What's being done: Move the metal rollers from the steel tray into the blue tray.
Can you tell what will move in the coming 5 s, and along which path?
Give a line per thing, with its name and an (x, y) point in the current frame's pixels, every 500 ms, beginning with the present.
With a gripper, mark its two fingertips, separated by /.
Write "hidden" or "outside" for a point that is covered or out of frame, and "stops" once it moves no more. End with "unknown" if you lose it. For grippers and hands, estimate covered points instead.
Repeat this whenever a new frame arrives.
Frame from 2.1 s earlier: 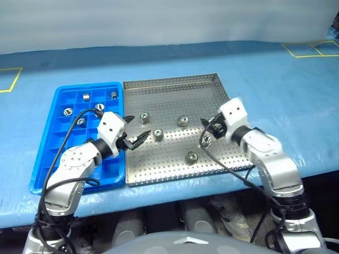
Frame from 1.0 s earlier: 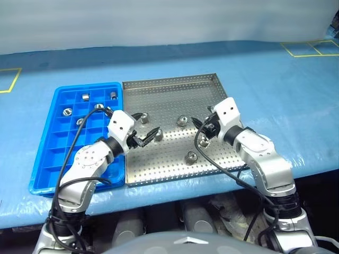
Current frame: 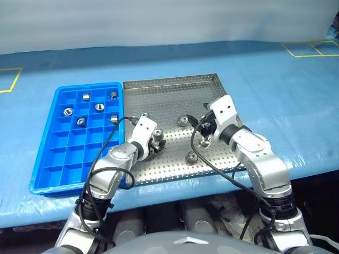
metal roller: (158, 135) (158, 135) (140, 125) (115, 116) (77, 124) (72, 125) (75, 130) (73, 133) (67, 137) (58, 142) (57, 143)
metal roller: (145, 118) (145, 118) (145, 118) (147, 118) (157, 117) (158, 117) (156, 117) (155, 117) (150, 117) (144, 117) (145, 116)
metal roller: (183, 121) (183, 121) (183, 121) (183, 121) hidden hidden hidden (191, 122) (187, 121) (181, 121) (180, 121)
metal roller: (206, 141) (206, 141) (205, 141) (204, 141) hidden hidden hidden (213, 146) (209, 144) (203, 141) (201, 140)
metal roller: (191, 158) (191, 158) (191, 158) (193, 158) (200, 161) (201, 161) (200, 161) (199, 161) (195, 159) (190, 158) (189, 157)
left gripper: (150, 130)/(166, 140) (155, 130)/(169, 138) (137, 121)/(149, 125) (110, 113)/(124, 115) (71, 121)/(85, 122) (66, 123)/(80, 123) (66, 126)/(86, 127) (87, 110)/(113, 112) (115, 103)/(140, 106) (134, 110)/(154, 114) (140, 112)/(156, 117)
right gripper: (186, 114)/(203, 104) (186, 113)/(203, 103) (183, 114)/(200, 103) (177, 116)/(194, 105) (164, 121)/(179, 108) (162, 122)/(177, 110) (166, 120)/(180, 109) (170, 119)/(185, 107) (175, 117)/(192, 106) (180, 117)/(197, 106) (182, 116)/(200, 105)

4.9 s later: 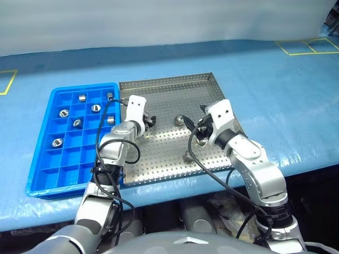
metal roller: (57, 143) (58, 142) (57, 143) (57, 143) (52, 147) hidden (73, 132) (74, 131) (68, 135) (63, 139) (51, 149)
metal roller: (144, 116) (150, 113) (147, 114) (148, 115) (129, 111) (77, 136) (54, 159) (53, 166) (54, 170) (55, 174) (47, 185)
metal roller: (180, 121) (180, 121) (180, 121) (179, 121) (176, 120) (183, 121) (190, 122) hidden hidden (184, 121) (175, 121)
metal roller: hidden hidden hidden hidden (203, 123) hidden (221, 128) (222, 128) (218, 126) (213, 124) (203, 122)
metal roller: (189, 157) (189, 157) (189, 157) (188, 157) (186, 157) (191, 158) (198, 161) (199, 161) (196, 160) (193, 159) (185, 157)
left gripper: (139, 112)/(156, 116) (141, 114)/(154, 117) (142, 111)/(154, 113) (144, 112)/(156, 115) (125, 107)/(138, 111) (72, 132)/(89, 135) (47, 155)/(67, 156) (62, 152)/(82, 155) (97, 133)/(116, 140) (132, 115)/(150, 126) (151, 109)/(168, 120)
right gripper: (182, 116)/(200, 105) (181, 115)/(199, 105) (175, 121)/(192, 110) (176, 122)/(193, 109) (177, 128)/(193, 116) (168, 134)/(182, 121) (160, 141)/(172, 126) (164, 140)/(176, 125) (179, 130)/(195, 119) (195, 121)/(213, 113) (207, 119)/(226, 112)

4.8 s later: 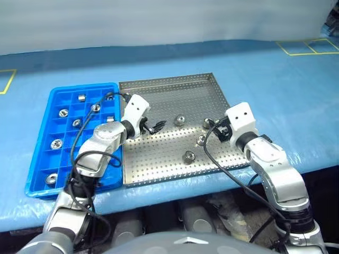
metal roller: (56, 144) (45, 154) (33, 164) (31, 166) (31, 166) (31, 166) hidden hidden hidden hidden (60, 142)
metal roller: (51, 179) (42, 191) (33, 202) (31, 204) (31, 204) (31, 204) hidden hidden hidden hidden (52, 177)
metal roller: (180, 121) (170, 120) (161, 120) (160, 121) (158, 119) (147, 108) (124, 117) (97, 132) (83, 144) (84, 147) (79, 154)
metal roller: (208, 123) (198, 121) (188, 118) (186, 118) (186, 118) (186, 118) (197, 121) (209, 124) (217, 127) (219, 127) (213, 124)
metal roller: (202, 140) (193, 138) (184, 135) (183, 135) (183, 135) (183, 135) hidden hidden hidden hidden (206, 140)
metal roller: (189, 157) (181, 156) (173, 155) (172, 155) (172, 155) (172, 155) (180, 156) (190, 158) (196, 159) (197, 159) (192, 158)
left gripper: (149, 108)/(167, 121) (154, 109)/(170, 120) (158, 109)/(173, 119) (158, 113)/(171, 121) (156, 114)/(167, 120) (145, 102)/(156, 106) (120, 112)/(133, 114) (92, 127)/(106, 128) (77, 137)/(93, 139) (74, 130)/(99, 133) (128, 112)/(150, 122)
right gripper: (208, 120)/(227, 112) (206, 119)/(225, 112) (205, 119)/(224, 111) (204, 118)/(223, 111) (202, 118)/(221, 111) (193, 121)/(212, 112) (182, 124)/(200, 113) (171, 127)/(187, 115) (164, 128)/(179, 116) (165, 126)/(180, 114) (197, 119)/(215, 110)

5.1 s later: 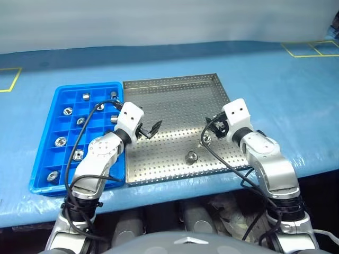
metal roller: (60, 142) (50, 150) (53, 148) (53, 147) (53, 147) hidden (75, 132) (81, 128) (88, 124) (88, 123) (86, 125)
metal roller: (52, 177) (46, 185) (48, 183) (49, 182) (49, 182) (53, 178) (65, 167) (73, 158) (78, 154) (78, 153) (76, 155)
metal roller: (78, 155) (68, 160) (70, 159) (71, 158) (71, 159) (74, 156) (87, 147) (95, 141) (100, 138) stops
metal roller: (211, 124) (201, 121) (204, 122) (206, 121) (203, 110) (158, 116) (116, 122) (107, 127) (112, 124) (118, 123) (119, 119)
metal roller: (206, 140) (197, 138) (199, 139) (200, 139) (200, 139) hidden (217, 146) (221, 148) (226, 151) stops
metal roller: (191, 158) (184, 156) (186, 156) (186, 156) (186, 156) (189, 158) hidden hidden hidden hidden hidden
left gripper: (142, 107)/(162, 120) (151, 112)/(170, 126) (149, 114)/(168, 128) (145, 112)/(164, 126) (141, 107)/(161, 121) (82, 114)/(109, 119) (50, 138)/(83, 140) (57, 152)/(89, 155) (77, 155)/(106, 159) (90, 156)/(118, 158) (98, 151)/(125, 155)
right gripper: (205, 117)/(224, 109) (204, 117)/(221, 110) (198, 121)/(213, 113) (199, 122)/(211, 115) (195, 110)/(208, 104) (149, 120)/(161, 110) (108, 128)/(117, 116) (100, 135)/(108, 121) (106, 131)/(114, 118) (113, 128)/(120, 117) (121, 123)/(129, 112)

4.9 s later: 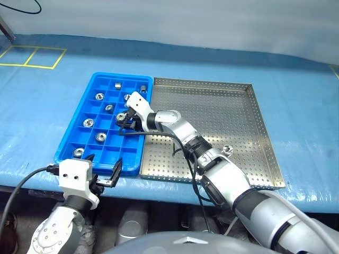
metal roller: (88, 123) (76, 131) (64, 138) (54, 144) (53, 145) (52, 146) (52, 146) (71, 133) stops
metal roller: (78, 153) (68, 162) (58, 171) (49, 179) (49, 180) (48, 180) (50, 178) (60, 169) hidden hidden hidden
metal roller: (101, 137) (90, 144) (80, 151) (71, 156) (70, 157) (70, 157) (72, 156) (81, 149) (86, 146) (86, 146) hidden
metal roller: (121, 117) (111, 125) (100, 133) (91, 139) (90, 139) (90, 139) (92, 138) (102, 133) (106, 131) stops
metal roller: (226, 151) (217, 147) (208, 143) (200, 139) (199, 133) (197, 127) (170, 123) (126, 136) (114, 143) (118, 145) (120, 147)
metal roller: hidden hidden hidden (186, 157) (186, 157) (185, 157) (186, 157) hidden hidden hidden (197, 160)
left gripper: (94, 154)/(122, 158) (113, 138)/(138, 146) (132, 123)/(154, 134) (148, 113)/(167, 126) (147, 113)/(166, 127) (147, 114)/(166, 128) (108, 111)/(131, 124) (60, 116)/(90, 125) (62, 121)/(92, 129) (69, 120)/(98, 129) (94, 112)/(121, 122)
right gripper: (115, 123)/(123, 112) (141, 124)/(152, 113) (167, 124)/(181, 114) (187, 129)/(203, 121) (188, 127)/(203, 120) (188, 126)/(203, 119) (161, 126)/(174, 116) (118, 143)/(128, 129) (107, 150)/(116, 137) (107, 149)/(117, 133) (143, 135)/(154, 121)

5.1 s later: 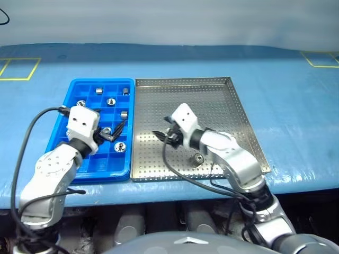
metal roller: (71, 133) (55, 143) (51, 146) (50, 147) (51, 146) (50, 147) (60, 140) (76, 130) (82, 126) stops
metal roller: hidden (48, 180) (46, 182) (46, 182) (46, 181) hidden hidden (74, 157) (72, 157) (71, 157) (69, 158)
metal roller: hidden (69, 157) (69, 158) (68, 158) (69, 158) hidden (83, 148) (91, 143) (95, 140) stops
metal roller: (106, 131) (92, 138) (89, 140) (88, 140) (89, 140) hidden (103, 133) (111, 129) (116, 127) hidden hidden
metal roller: (120, 147) hidden hidden hidden hidden (104, 155) hidden hidden hidden hidden hidden
metal roller: (197, 160) (188, 157) (185, 156) (184, 156) (184, 154) (176, 141) (135, 140) (99, 154) (94, 159) (104, 157) (113, 156)
left gripper: (101, 110)/(126, 120) (138, 110)/(157, 124) (145, 111)/(163, 126) (141, 109)/(160, 124) (138, 109)/(157, 124) (125, 108)/(146, 121) (82, 118)/(109, 126) (44, 141)/(76, 145) (42, 152)/(75, 154) (46, 149)/(78, 152) (49, 146)/(81, 151)
right gripper: (152, 131)/(164, 118) (167, 145)/(180, 134) (173, 155)/(186, 145) (175, 157)/(188, 148) (177, 156)/(188, 148) (169, 144)/(179, 135) (127, 145)/(137, 132) (91, 161)/(100, 145) (83, 164)/(92, 147) (84, 158)/(94, 138) (86, 151)/(96, 129)

